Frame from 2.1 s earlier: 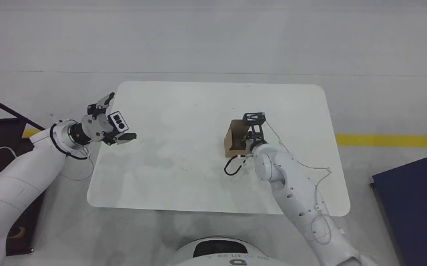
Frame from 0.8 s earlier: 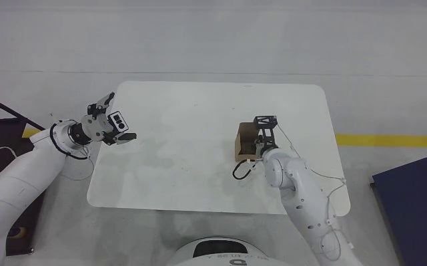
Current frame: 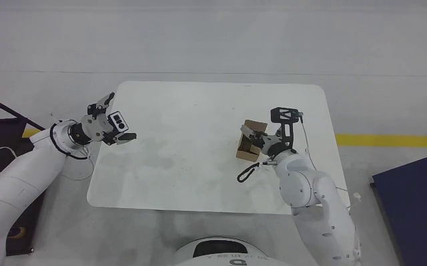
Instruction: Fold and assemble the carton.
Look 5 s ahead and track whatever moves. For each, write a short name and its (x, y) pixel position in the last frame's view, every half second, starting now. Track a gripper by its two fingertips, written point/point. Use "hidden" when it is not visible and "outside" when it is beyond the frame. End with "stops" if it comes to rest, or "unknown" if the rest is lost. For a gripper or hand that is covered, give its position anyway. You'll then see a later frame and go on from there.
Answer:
small brown cardboard carton: (252, 140) (252, 140) (252, 140) (252, 140) (252, 139) (252, 140) (237, 142) (230, 144) (228, 146) (225, 141) (221, 134)
left gripper: (113, 93)/(136, 136) (131, 106)/(151, 146) (183, 130)/(183, 161) (186, 133)/(180, 159) (201, 136)/(193, 157) (213, 136)/(202, 154) (219, 148)/(206, 162) (222, 145)/(209, 153) (225, 148)/(214, 156) (222, 145)/(213, 152) (218, 139)/(212, 146)
right gripper: (242, 126)/(281, 128) (253, 124)/(291, 126) (261, 122)/(291, 132) (257, 124)/(280, 136) (253, 123)/(269, 134) (265, 124)/(280, 138) (246, 132)/(258, 142) (238, 136)/(250, 144) (234, 139)/(247, 146) (241, 132)/(250, 139) (249, 123)/(254, 131)

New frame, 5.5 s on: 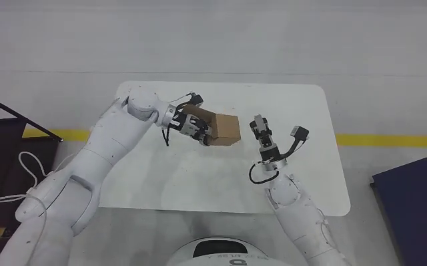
small brown cardboard carton: (218, 128) (217, 148) (217, 154) (218, 158) (218, 158) (218, 158) (219, 158) (221, 141) (223, 136) (221, 138) (220, 139)
left gripper: (215, 134)/(210, 141) (211, 151)/(204, 160) (214, 152)/(202, 162) (219, 141)/(189, 147) (200, 135)/(181, 147) (207, 162)/(189, 163) (212, 160)/(204, 161) (214, 142)/(210, 145) (217, 134)/(213, 140) (211, 121)/(195, 132) (206, 115)/(181, 129)
right gripper: (258, 115)/(258, 123) (256, 125)/(263, 134) (257, 123)/(267, 131) (253, 117)/(264, 123) (257, 120)/(268, 121) (257, 132)/(266, 130) (262, 138)/(271, 137) (271, 140)/(276, 136) (263, 143)/(269, 138) (245, 149)/(255, 142) (222, 159)/(234, 151)

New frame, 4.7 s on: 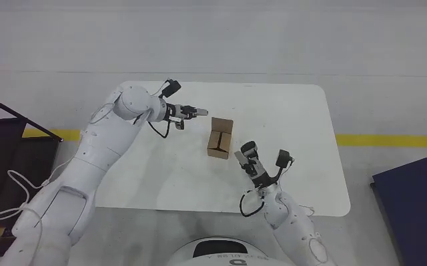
small brown cardboard carton: (220, 139) (220, 138) (221, 137) (220, 136) (220, 141) (219, 140) (218, 138) (220, 135) (222, 130) (225, 139) (227, 145)
left gripper: (207, 113)/(183, 127) (204, 115)/(180, 129) (202, 113)/(178, 128) (218, 115)/(193, 130) (221, 128)/(196, 141) (208, 115)/(189, 131) (195, 105)/(180, 124) (192, 113)/(174, 131) (203, 117)/(178, 134) (216, 124)/(189, 141) (217, 113)/(196, 132)
right gripper: (236, 152)/(248, 144) (221, 157)/(234, 150) (220, 153)/(234, 150) (218, 152)/(232, 150) (232, 138)/(243, 140) (222, 147)/(241, 139) (216, 155)/(243, 139) (227, 147)/(257, 134) (236, 137)/(268, 131) (254, 134)/(278, 135) (271, 131)/(278, 135)

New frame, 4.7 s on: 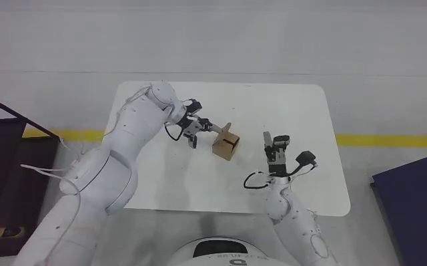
left gripper: (222, 132)/(194, 147) (213, 101)/(198, 122) (208, 97)/(199, 120) (214, 128)/(200, 137) (215, 132)/(202, 137) (214, 128)/(203, 132) (213, 123)/(205, 127) (214, 129)/(204, 130) (216, 137)/(203, 134) (222, 143)/(207, 140) (229, 147)/(217, 143)
right gripper: (266, 132)/(284, 137) (275, 131)/(274, 134) (273, 133)/(273, 134) (262, 138)/(269, 126) (261, 140)/(268, 127) (263, 140)/(269, 131) (265, 141)/(269, 135) (259, 140)/(264, 136) (250, 138)/(258, 136) (240, 146)/(245, 152) (241, 146)/(243, 155)

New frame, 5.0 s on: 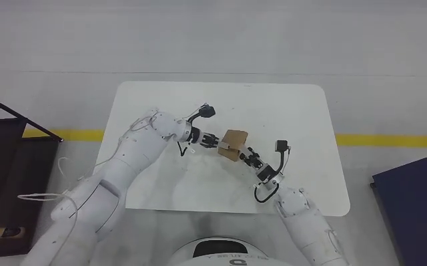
left gripper: (229, 147)/(217, 143) (228, 135)/(215, 133) (222, 124)/(211, 125) (227, 128)/(215, 129) (233, 134)/(220, 134) (233, 134)/(222, 134) stops
right gripper: (241, 146)/(243, 155) (246, 143)/(249, 150) (249, 140)/(252, 146) (250, 138)/(252, 143) (253, 136)/(254, 141) (258, 135)/(259, 141) (261, 134)/(262, 141) (254, 137)/(257, 144) (247, 141)/(252, 147) (255, 136)/(259, 144) (258, 135)/(258, 144)

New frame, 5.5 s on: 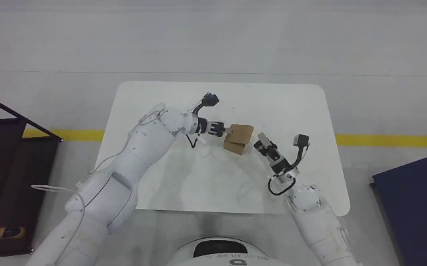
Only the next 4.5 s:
small brown cardboard carton: (238, 139) (233, 138) (229, 136) (227, 136) (199, 148) (191, 152) (192, 153) (192, 153) (198, 152) (203, 154)
left gripper: (232, 131)/(222, 131) (214, 132)/(204, 131) (197, 133)/(186, 131) (190, 133)/(179, 131) (181, 138)/(167, 136) (177, 136)/(164, 140) (185, 135)/(174, 139) (193, 135)/(184, 138) (197, 139)/(188, 140) (200, 142)/(191, 142)
right gripper: (260, 133)/(258, 143) (258, 130)/(255, 140) (256, 127)/(253, 136) (243, 123)/(246, 127) (209, 134)/(214, 136) (220, 142)/(213, 144) (212, 162)/(209, 160) (204, 182)/(206, 176) (206, 162)/(210, 162) (220, 138)/(223, 145)

